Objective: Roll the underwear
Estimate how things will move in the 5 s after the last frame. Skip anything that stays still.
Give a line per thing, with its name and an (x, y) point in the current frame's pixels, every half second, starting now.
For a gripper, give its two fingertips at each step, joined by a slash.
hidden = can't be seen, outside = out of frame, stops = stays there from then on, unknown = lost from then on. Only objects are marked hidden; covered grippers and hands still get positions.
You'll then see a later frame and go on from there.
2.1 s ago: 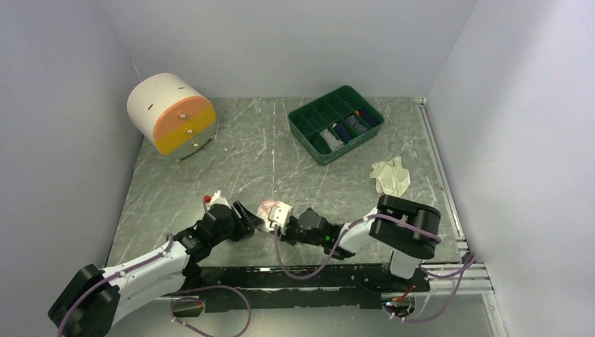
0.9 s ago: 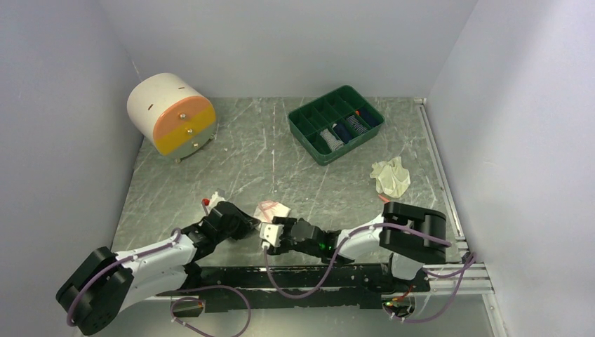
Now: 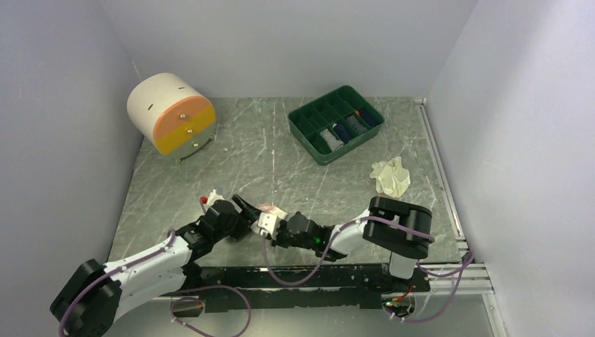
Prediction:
white underwear with pink trim: (270, 217) (261, 235) (263, 236) (264, 236) (265, 235) hidden (265, 234) stops
robot's left gripper: (251, 227)/(263, 213) (239, 242)/(254, 227) (240, 243)/(254, 232) (248, 239)/(256, 233) (250, 239)/(256, 234) (250, 238)/(256, 234) (250, 238)/(256, 234) (248, 239)/(255, 234) (248, 239)/(255, 234) (249, 239)/(256, 234) (246, 239)/(261, 228)
robot's right gripper: (264, 234)/(264, 232) (260, 248)/(261, 247) (261, 247)/(261, 246) (264, 244)/(264, 244) (256, 243)/(264, 236) (260, 246)/(270, 230) (262, 250)/(268, 235) (253, 250)/(256, 236) (256, 245)/(259, 237) (260, 243)/(262, 239) (262, 241)/(264, 238)

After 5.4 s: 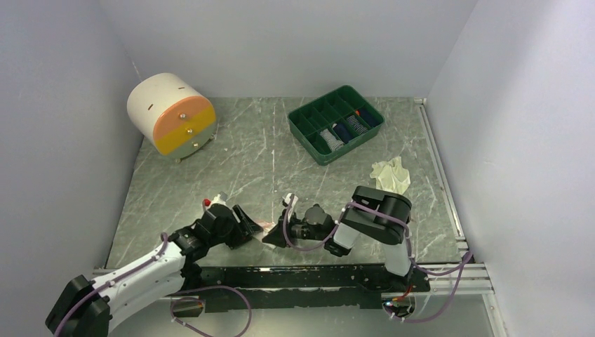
robot's left gripper: (250, 238)/(261, 229) (255, 234)/(262, 229) (254, 234)/(261, 230) (254, 235)/(262, 229) (253, 234)/(266, 224) (261, 230)/(268, 225) (262, 230)/(269, 225) (262, 230)/(269, 225) (261, 228)/(274, 219) stops
robot's right gripper: (263, 240)/(265, 238) (261, 243)/(266, 233) (261, 250)/(266, 233) (263, 239)/(265, 236) (269, 234)/(270, 232) (270, 234)/(274, 229) (267, 231)/(274, 217) (269, 235)/(272, 228) (272, 227)/(273, 225) (273, 226)/(275, 223) (266, 229)/(273, 217)

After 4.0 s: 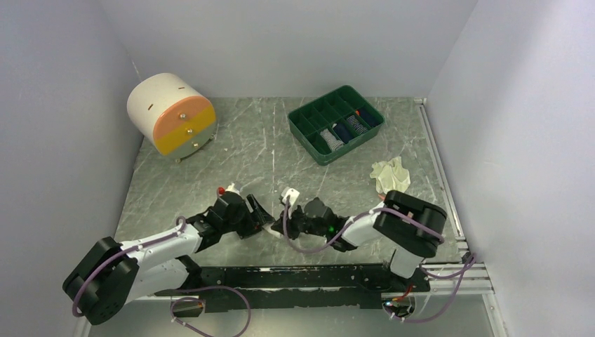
white underwear with pink trim: (274, 230) (274, 228) (274, 226) (274, 224) (276, 224) hidden hidden hidden (278, 210) (299, 159) (318, 131)
robot's left gripper: (261, 228)/(274, 219) (264, 224)/(272, 219) (263, 225)/(272, 219) (262, 224)/(275, 216) (266, 222)/(273, 217) (267, 221)/(274, 217) (267, 221)/(275, 216) (265, 222)/(275, 216) (237, 217)/(251, 204) stops
robot's right gripper: (272, 226)/(273, 225) (273, 226)/(275, 222) (266, 230)/(273, 217) (272, 225)/(274, 221) (274, 226)/(278, 220) (268, 233)/(277, 216) (270, 226)/(277, 216) (271, 227)/(277, 218) (281, 220)/(285, 215) (301, 154)/(307, 152) (317, 135)/(324, 134)

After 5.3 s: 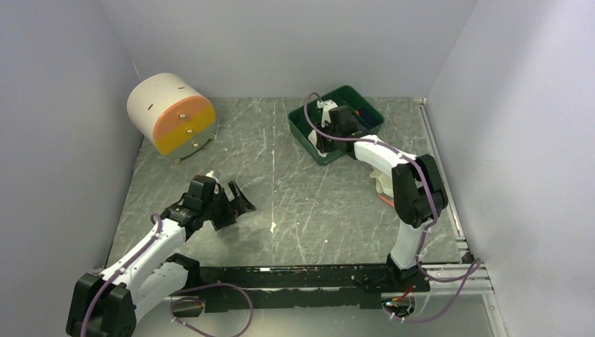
pale yellow underwear: (390, 177) (390, 177) (390, 177) (390, 177) (390, 177) (390, 177) (390, 177) (390, 177) (390, 177) (359, 190) (322, 206)
robot's left gripper: (236, 220)/(255, 208) (236, 218)/(255, 206) (236, 219)/(255, 207) (236, 220)/(255, 208) (236, 220)/(255, 208) (237, 220)/(255, 208) (236, 220)/(255, 209) (234, 216)/(254, 206) (234, 213)/(254, 204) (234, 214)/(254, 205) (227, 206)/(248, 196)
robot's right gripper: (319, 146)/(324, 144) (318, 143)/(324, 141) (318, 149)/(324, 147) (318, 151)/(324, 148) (313, 151)/(321, 147) (306, 150)/(319, 143) (312, 144)/(328, 138) (379, 160)/(402, 168) (380, 174)/(393, 178) (394, 151)/(394, 152) (332, 150)/(332, 150)

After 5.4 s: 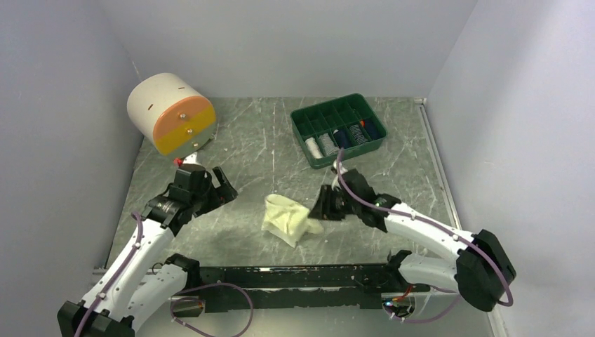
pale yellow underwear: (289, 220) (293, 219) (293, 219) (291, 219) (291, 226) (297, 236) (302, 239) (301, 236) (301, 236) (299, 221) (297, 204)
robot's left gripper: (213, 204)/(236, 192) (220, 217)/(242, 205) (214, 218)/(235, 204) (217, 218)/(238, 205) (237, 220)/(256, 211) (236, 225)/(255, 217) (225, 225)/(244, 213) (223, 224)/(242, 212) (223, 224)/(242, 212) (227, 220)/(246, 209) (242, 224)/(259, 217)
robot's right gripper: (308, 214)/(316, 215) (297, 213)/(309, 209) (272, 231)/(283, 218) (278, 216)/(278, 215) (302, 238)/(302, 238) (282, 233)/(294, 220) (269, 222)/(273, 204) (270, 222)/(267, 207) (268, 220)/(268, 219) (285, 175)/(285, 175) (310, 170)/(310, 170)

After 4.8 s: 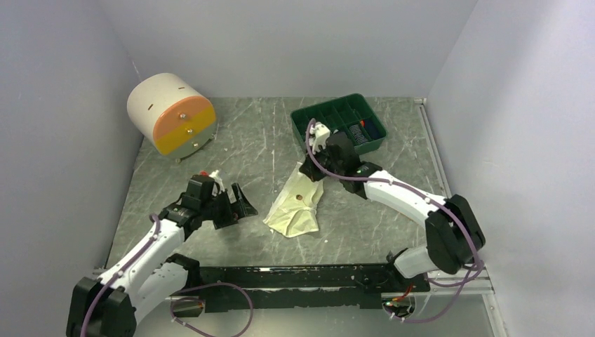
pale yellow underwear: (296, 204) (298, 204) (299, 204) (299, 202) (293, 202) (281, 210) (291, 238) (294, 227) (294, 227) (293, 226) (284, 222)
robot's left gripper: (238, 220)/(257, 212) (252, 231)/(268, 228) (262, 222)/(272, 220) (269, 219)/(269, 219) (261, 197)/(261, 197) (228, 187)/(228, 187) (245, 194)/(245, 194) (237, 210)/(253, 210) (244, 227)/(252, 226) (255, 222)/(256, 222) (237, 206)/(237, 206)
robot's right gripper: (301, 168)/(301, 168) (311, 170)/(311, 170) (312, 174)/(313, 174) (311, 175)/(311, 175) (313, 169)/(314, 169) (320, 196)/(320, 196) (321, 201)/(322, 201) (317, 177)/(324, 179) (317, 187)/(327, 187) (316, 188)/(326, 188) (318, 188)/(321, 188)

